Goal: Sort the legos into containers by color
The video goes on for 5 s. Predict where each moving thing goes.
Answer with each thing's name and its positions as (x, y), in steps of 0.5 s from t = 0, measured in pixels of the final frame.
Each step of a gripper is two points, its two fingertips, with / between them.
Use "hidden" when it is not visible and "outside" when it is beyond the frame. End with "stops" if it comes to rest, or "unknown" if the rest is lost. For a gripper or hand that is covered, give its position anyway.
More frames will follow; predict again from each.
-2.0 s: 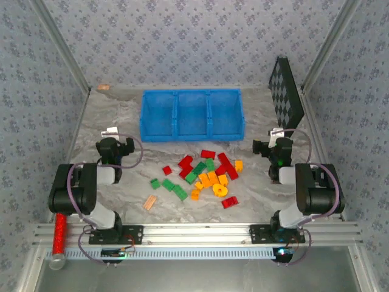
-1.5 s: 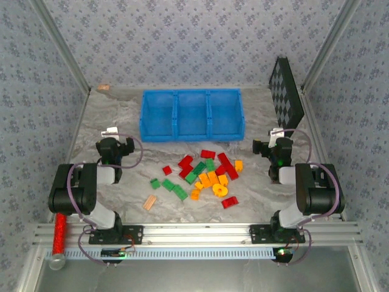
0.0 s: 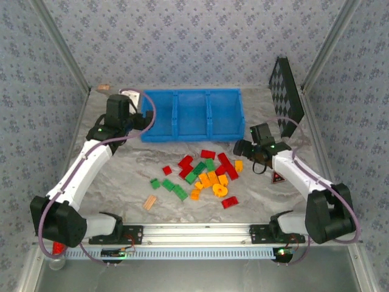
small orange brick: (239, 165) (238, 167) (239, 167) (241, 146) (231, 126) (225, 119) (221, 125) stops
small green brick: (155, 184) (155, 184) (155, 184) (155, 184) (155, 184) (155, 184) (155, 184) (153, 185) (150, 185) (155, 167) (162, 144)
robot's left gripper: (126, 110)/(150, 113) (132, 120)/(155, 124) (131, 125)/(154, 128) (132, 153)/(154, 152) (137, 177)/(157, 171) (140, 183)/(158, 175) (143, 185)/(160, 179) (143, 185)/(158, 180) (146, 184)/(154, 182) (150, 182)/(157, 181) (162, 146)/(168, 144)
robot's right gripper: (238, 149)/(255, 156) (233, 162)/(246, 166) (236, 164)/(243, 166) (238, 143)/(245, 144) (228, 118)/(234, 118) (220, 116)/(226, 115) (219, 119)/(227, 118) (219, 118)/(229, 117) (231, 134)/(242, 133) (233, 159)/(246, 159) (221, 160)/(235, 159)

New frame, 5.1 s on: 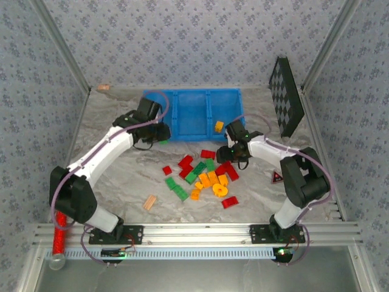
small green brick: (163, 140) (156, 118) (160, 122) (162, 124) stops
red rectangular brick: (224, 160) (224, 160) (227, 161) (228, 148) (228, 141) hidden (192, 122) (189, 126) stops
robot's left gripper: (160, 136)/(166, 135) (153, 116)/(159, 114) (157, 120)/(163, 119) (157, 123)/(168, 119) (152, 101)/(165, 96) (142, 140)/(156, 133) (148, 172)/(162, 164) (154, 186)/(169, 178) (159, 185)/(173, 177) (163, 186)/(175, 179) (169, 182)/(174, 180)
robot's right gripper: (220, 159)/(234, 159) (220, 160)/(230, 159) (223, 159)/(229, 158) (225, 157)/(230, 156) (221, 128)/(227, 126) (200, 105)/(206, 104) (188, 122)/(193, 120) (186, 126)/(193, 124) (186, 128)/(194, 125) (198, 123)/(208, 119) (233, 164)/(249, 168)

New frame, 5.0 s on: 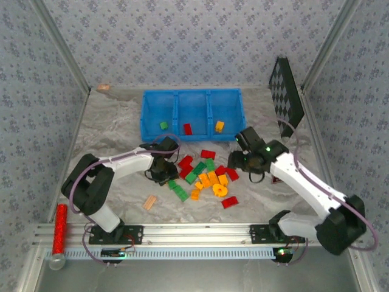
medium green brick: (171, 183) (165, 150) (159, 128) (159, 123) (161, 125) (162, 129) stops
red curved brick: (230, 203) (230, 203) (230, 203) (230, 203) (230, 203) (230, 203) (233, 205) (241, 183) (237, 144) (216, 124) (191, 121)
robot's left gripper: (169, 182)/(174, 180) (164, 156)/(170, 154) (152, 121)/(158, 119) (157, 123)/(162, 121) (157, 122)/(162, 121) (155, 127)/(165, 123) (151, 118)/(163, 114) (142, 146)/(156, 144) (158, 169)/(171, 168) (156, 173)/(170, 171) (156, 175)/(170, 172)
robot's right gripper: (233, 164)/(249, 167) (238, 185)/(250, 200) (228, 189)/(237, 205) (227, 190)/(235, 205) (231, 196)/(238, 208) (231, 197)/(238, 209) (234, 201)/(237, 208) (244, 183)/(249, 188) (234, 132)/(241, 133) (205, 106)/(212, 105) (181, 113)/(187, 111)

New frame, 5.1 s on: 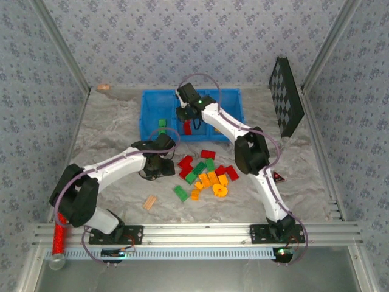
small red square brick: hidden hidden (167, 170) (166, 170) (172, 154) (179, 139) (184, 131) (189, 124) (199, 127) stops
robot's left gripper: (156, 175)/(170, 172) (156, 173)/(170, 171) (160, 168)/(173, 166) (162, 170)/(169, 169) (168, 160)/(173, 160) (180, 123)/(186, 123) (186, 119)/(191, 119) (188, 122)/(193, 121) (186, 124)/(195, 124) (185, 120)/(196, 119) (167, 126)/(181, 125)
robot's right gripper: (181, 115)/(187, 113) (181, 119)/(190, 116) (182, 110)/(193, 106) (210, 124)/(222, 121) (225, 170)/(241, 169) (218, 187)/(234, 178) (212, 194)/(227, 184) (211, 193)/(226, 185) (215, 196)/(225, 191) (219, 194)/(229, 190) (233, 151)/(244, 151)

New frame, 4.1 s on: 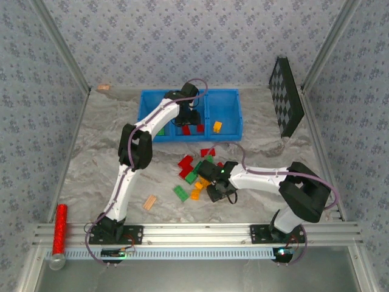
long green brick: (181, 193) (181, 193) (181, 193) (181, 193) (181, 193) (181, 193) (181, 193) (181, 193) (177, 176) (160, 133) (154, 121)
robot's left gripper: (186, 125)/(196, 124) (183, 114)/(195, 114) (164, 135)/(178, 134) (159, 171)/(173, 167) (166, 183)/(181, 178) (172, 191)/(186, 187) (174, 193)/(188, 188) (178, 193)/(184, 191) (175, 175)/(181, 173) (156, 126)/(161, 123) (150, 119)/(155, 116)
robot's right gripper: (215, 196)/(225, 191) (221, 189)/(231, 186) (232, 138)/(243, 138) (218, 116)/(228, 114) (217, 116)/(226, 115) (216, 118)/(227, 117) (215, 119)/(228, 117) (218, 107)/(231, 106) (232, 134)/(246, 133) (231, 164)/(245, 164) (230, 166)/(243, 166)

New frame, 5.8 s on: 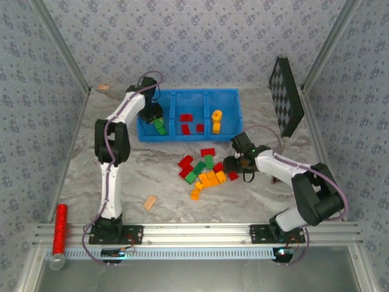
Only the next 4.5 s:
long green brick: (157, 122) (156, 123) (154, 122) (149, 122) (149, 122) (149, 122) hidden (149, 122) stops
red rectangular brick: (232, 173) (231, 174) (236, 177) (237, 177) (238, 177) hidden hidden (218, 107) (201, 115) (183, 123)
robot's left gripper: (153, 122)/(159, 119) (152, 122)/(161, 118) (150, 115)/(160, 110) (146, 112)/(157, 107) (146, 109)/(158, 104) (148, 126)/(161, 123) (164, 154)/(178, 153) (180, 181)/(194, 183) stops
robot's right gripper: (227, 168)/(240, 168) (226, 169)/(239, 169) (233, 171)/(245, 171) (234, 165)/(249, 166) (232, 176)/(246, 176) (237, 179)/(244, 179) (235, 154)/(241, 154) (214, 107)/(219, 105) (183, 110)/(188, 108) (182, 122)/(189, 118)

